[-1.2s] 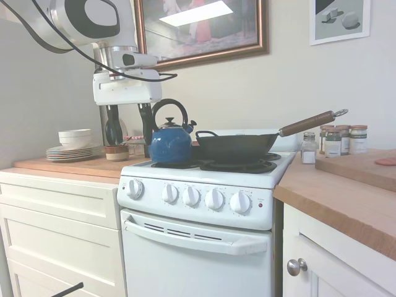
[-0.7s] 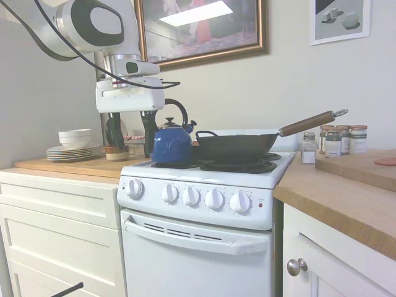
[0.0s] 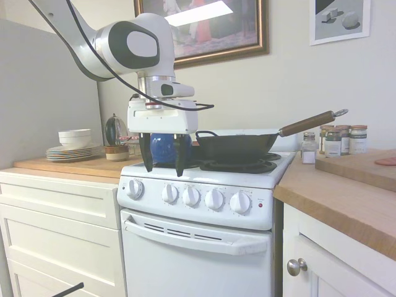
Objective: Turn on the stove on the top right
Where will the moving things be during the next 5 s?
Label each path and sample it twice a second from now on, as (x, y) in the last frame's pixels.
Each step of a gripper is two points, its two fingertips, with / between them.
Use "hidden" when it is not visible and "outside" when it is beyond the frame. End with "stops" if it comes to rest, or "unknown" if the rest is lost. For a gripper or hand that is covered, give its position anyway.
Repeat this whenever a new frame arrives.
gripper: (176, 172)/(152, 168) (192, 175)/(168, 172) (192, 178)/(180, 176) (196, 178)/(194, 178) (201, 186)/(201, 186) (211, 191)/(211, 191) (215, 194)/(215, 194) (215, 191)/(215, 191) (212, 191)/(212, 191) (206, 192)/(206, 192) (204, 191)/(204, 191)

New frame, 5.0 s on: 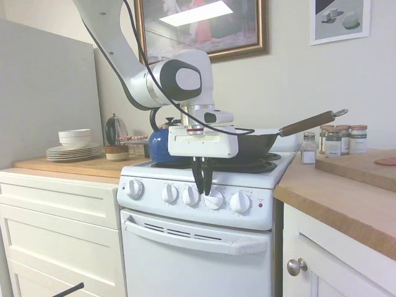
gripper: (204, 191)/(204, 191) (202, 197)/(202, 197) (204, 203)/(204, 203) (207, 205)/(207, 205) (208, 206)/(208, 206) (206, 201)/(206, 201) (199, 198)/(199, 198) (185, 198)/(185, 198) (171, 191)/(169, 190) (168, 181)/(157, 179) (170, 178)/(149, 176)

